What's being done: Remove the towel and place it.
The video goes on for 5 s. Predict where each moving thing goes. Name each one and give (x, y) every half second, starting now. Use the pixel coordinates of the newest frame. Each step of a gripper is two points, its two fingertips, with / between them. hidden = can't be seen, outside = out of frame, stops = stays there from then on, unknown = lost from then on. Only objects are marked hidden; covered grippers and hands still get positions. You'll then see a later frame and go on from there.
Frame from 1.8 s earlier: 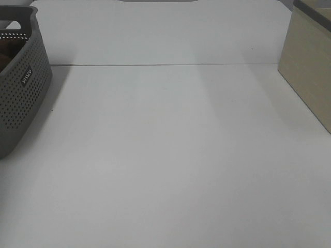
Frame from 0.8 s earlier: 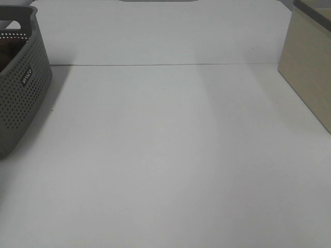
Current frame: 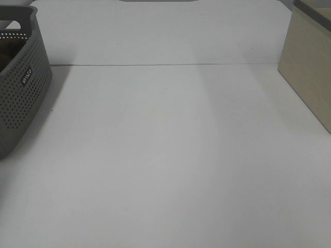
brown towel: (8, 54) (8, 54) (8, 52) (13, 40) (84, 39) (97, 43) (100, 42) (102, 42) (103, 46) (103, 51) (107, 45)
right gripper: outside outside outside outside outside (236, 40)/(255, 17) (183, 64)/(207, 35) (130, 87)/(157, 55) (134, 81)/(151, 60) (138, 74)/(145, 66) (150, 51)/(152, 47)

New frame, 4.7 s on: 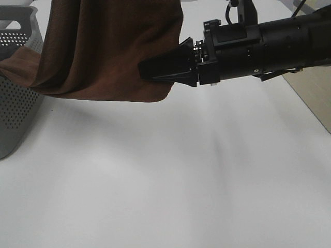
brown towel: (103, 52) (111, 39) (135, 43) (160, 47) (176, 49) (166, 45) (156, 41) (157, 39) (160, 38) (156, 46) (159, 46)
right gripper: (139, 71)/(142, 67) (159, 34)/(160, 28) outside outside outside outside outside outside outside outside outside

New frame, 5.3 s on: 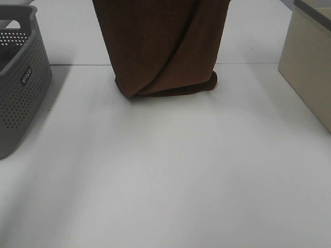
brown towel: (162, 45) (159, 49) (161, 61) (172, 104) (171, 151) (171, 157) (172, 162) (173, 173) (175, 180) stops
left gripper: outside outside outside (25, 100)/(31, 92) (29, 170)/(36, 163) (28, 184)/(34, 177) (26, 198)/(33, 191) outside outside outside outside
right gripper: outside outside outside (314, 55)/(316, 49) (308, 121)/(311, 115) outside outside outside outside outside outside

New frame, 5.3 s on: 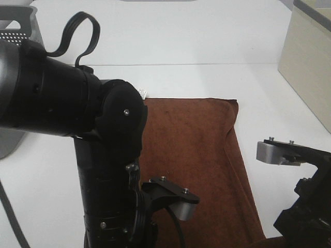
left gripper: outside outside outside (55, 127)/(98, 132) (58, 112)/(97, 112) (81, 103)/(114, 100) (95, 104)/(125, 99) (102, 107)/(131, 102) (114, 107)/(142, 103) (117, 108)/(141, 105) (118, 108)/(140, 105)
right gripper: outside outside (263, 216)/(304, 205) (264, 132)/(300, 133) (251, 87)/(281, 93) (243, 89)/(266, 96) (238, 95)/(260, 103) (231, 98)/(253, 106) (219, 98)/(241, 103) (217, 99)/(234, 102) (221, 103)/(233, 105)

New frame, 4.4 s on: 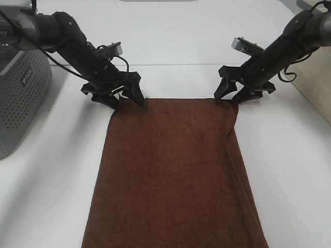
brown towel: (173, 179) (173, 179) (173, 179) (173, 178) (174, 171) (174, 163) (174, 160) (175, 159) (175, 163) (175, 165) (175, 166)
left gripper: (117, 108)/(142, 105) (118, 108)/(140, 105) (126, 109)/(133, 108) (123, 109)/(126, 107) (122, 91)/(124, 89) (121, 68)/(124, 66) (129, 53)/(132, 51) (133, 55)/(135, 52) (134, 65)/(137, 62) (136, 69)/(139, 66) (138, 69)/(140, 66)
right gripper: (216, 98)/(234, 102) (220, 102)/(233, 104) (229, 105)/(233, 106) (231, 105)/(234, 106) (230, 86)/(233, 88) (229, 63)/(231, 65) (220, 50)/(222, 53) (219, 50)/(220, 52) (217, 57)/(219, 59) (215, 63)/(216, 66) (216, 61)/(218, 64)

